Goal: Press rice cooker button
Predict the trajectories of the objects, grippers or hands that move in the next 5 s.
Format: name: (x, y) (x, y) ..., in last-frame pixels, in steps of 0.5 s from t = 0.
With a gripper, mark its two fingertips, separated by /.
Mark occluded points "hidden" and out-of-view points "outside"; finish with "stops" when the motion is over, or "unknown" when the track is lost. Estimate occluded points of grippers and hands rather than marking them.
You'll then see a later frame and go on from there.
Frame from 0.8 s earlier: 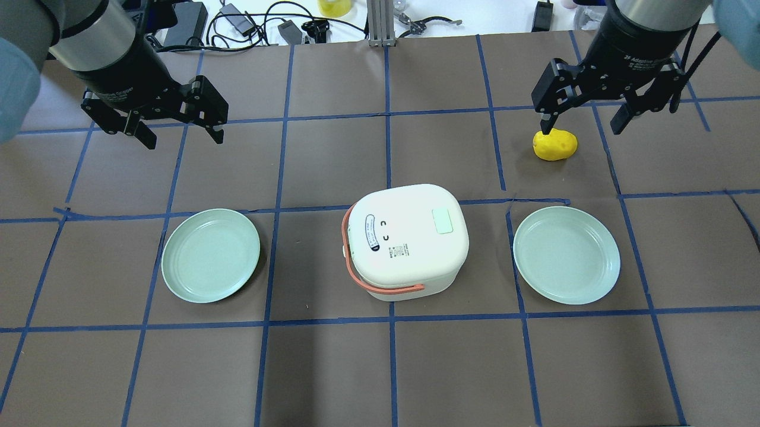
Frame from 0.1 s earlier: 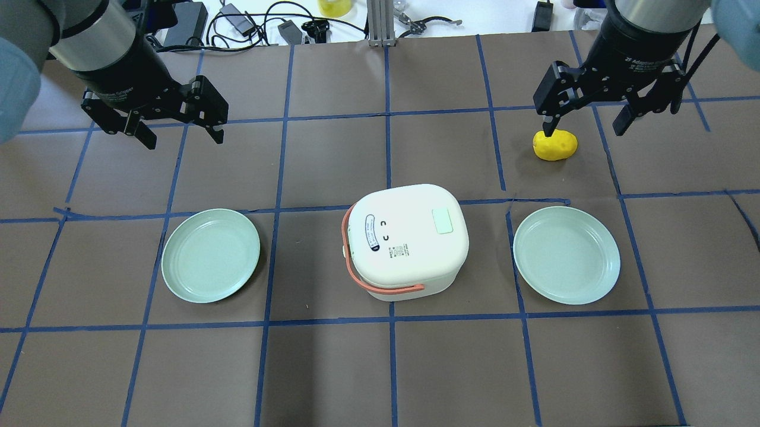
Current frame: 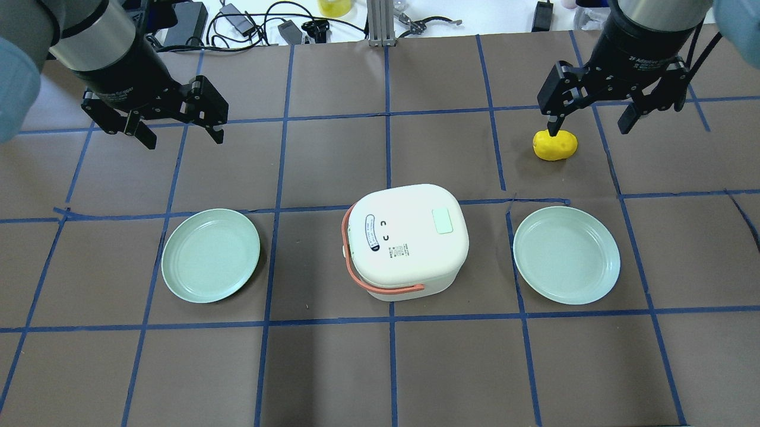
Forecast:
robot's right gripper: (555, 130)/(621, 128) (560, 127)/(627, 125) (559, 135)/(626, 133) (558, 138)/(624, 136) (553, 140)/(615, 140) (538, 153)/(579, 155) (506, 167)/(515, 168) (475, 195)/(475, 195) (453, 214)/(453, 214) (450, 221)/(450, 221) (445, 222)/(445, 222)

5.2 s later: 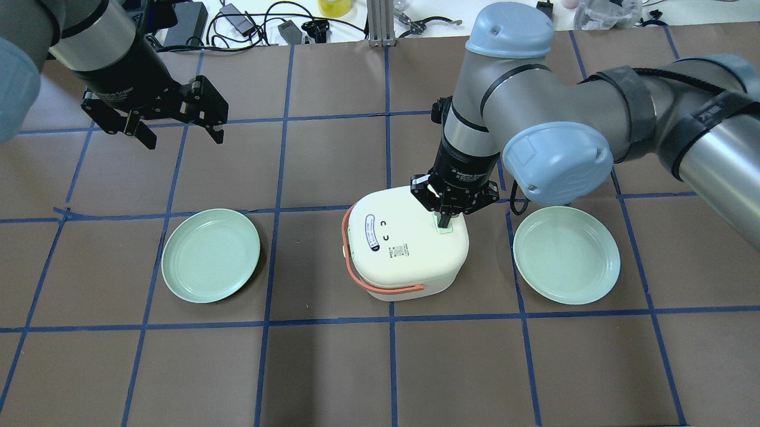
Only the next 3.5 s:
robot's right gripper: (444, 222)/(444, 222) (445, 226)/(445, 226) (444, 217)/(444, 217) (428, 161)/(458, 169) (455, 131)/(516, 142) (507, 127)/(570, 132) (518, 135)/(585, 140) (519, 137)/(586, 142)

